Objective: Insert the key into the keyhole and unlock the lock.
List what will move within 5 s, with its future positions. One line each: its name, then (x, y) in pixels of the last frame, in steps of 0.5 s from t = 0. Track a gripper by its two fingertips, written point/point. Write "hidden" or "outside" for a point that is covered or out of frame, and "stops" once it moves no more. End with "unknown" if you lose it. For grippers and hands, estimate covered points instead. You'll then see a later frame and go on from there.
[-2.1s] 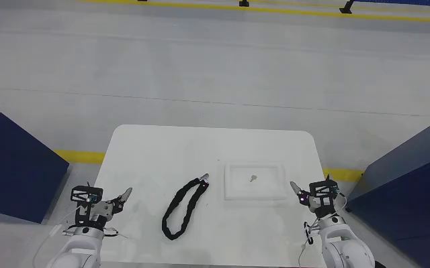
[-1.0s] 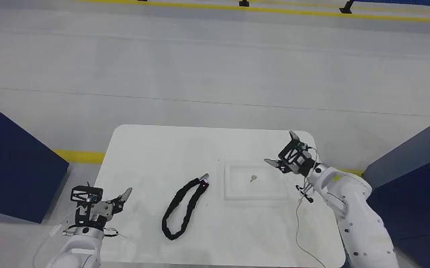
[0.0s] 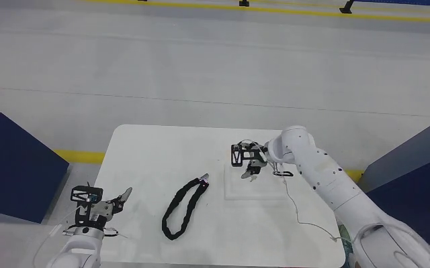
small silver key: (253, 178) (253, 178) (253, 178) (253, 178) (251, 174) (254, 168) (263, 163) (271, 164) (281, 168) (286, 178) (288, 186)
robot's right gripper: (242, 180)/(242, 145) (250, 192)/(246, 159) (254, 192)/(251, 164) (252, 184)/(251, 175) (249, 174)/(249, 174) (248, 162)/(248, 161) (265, 163)/(265, 163) (273, 162)/(273, 162) (284, 167)/(284, 167) (292, 175)/(292, 175) (293, 185)/(293, 185)

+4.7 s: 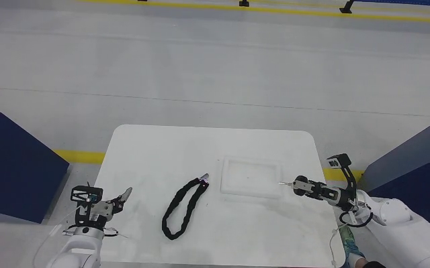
robot's left gripper: (88, 183)/(132, 189) (88, 183)/(132, 189) (110, 171)/(150, 185) (158, 153)/(187, 177) (183, 160)/(204, 186) (177, 165)/(197, 189) (176, 166)/(197, 189) (177, 166)/(198, 189) (178, 169)/(199, 191) (184, 173)/(193, 182) (186, 177)/(192, 184)

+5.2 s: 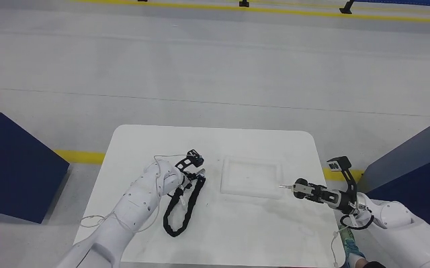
black sleeved chain lock: (185, 202) (185, 196) (187, 188) (196, 180) (208, 179) (214, 183) (219, 187) (232, 199) (246, 228) (250, 228) (246, 225)
robot's left gripper: (189, 180)/(189, 181) (189, 171)/(189, 171) (191, 161)/(191, 162) (199, 155)/(199, 156) (214, 167)/(215, 168) (214, 175)/(214, 176) (214, 175)/(214, 176) (235, 184)/(235, 185) (251, 210)/(251, 211) (254, 218)/(254, 219) (248, 217)/(249, 217)

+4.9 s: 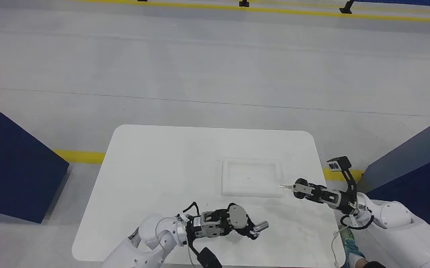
small silver key: (288, 187) (288, 187) (288, 187) (288, 187) (287, 188) (281, 194) (274, 206) (271, 210) (267, 212) (264, 209) (265, 214)
black sleeved chain lock: (247, 224) (242, 225) (238, 226) (235, 225) (233, 219) (233, 219) (233, 218) (233, 218) (233, 218) (235, 222) (234, 225)
robot's left gripper: (249, 217)/(249, 218) (245, 211)/(245, 212) (245, 211)/(245, 212) (235, 217)/(235, 217) (235, 207)/(236, 208) (234, 205)/(235, 206) (234, 205)/(235, 206) (234, 205)/(235, 206) (234, 205)/(235, 206) (235, 210)/(235, 211) (233, 214)/(234, 215)
robot's right gripper: (293, 186)/(293, 185) (293, 186)/(293, 185) (293, 186)/(293, 185) (293, 186)/(293, 185) (293, 186)/(293, 185) (286, 192)/(286, 192) (278, 205)/(278, 205) (276, 207)/(276, 207) (271, 209)/(271, 209) (269, 206)/(269, 206) (270, 209)/(270, 210)

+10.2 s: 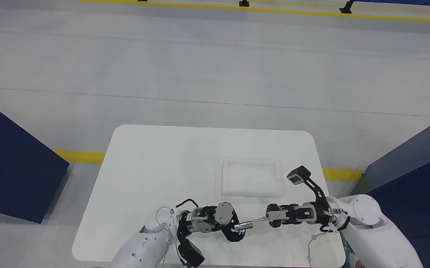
small silver key: (261, 219) (263, 217) (264, 215) (262, 214) (259, 215) (258, 214) (257, 214) stops
robot's right gripper: (266, 216)/(266, 216) (267, 215)/(267, 215) (268, 212)/(268, 212) (266, 211)/(266, 211) (264, 212)/(264, 212) (262, 211)/(262, 211) (262, 211)/(262, 211) (260, 210)/(260, 210) stops

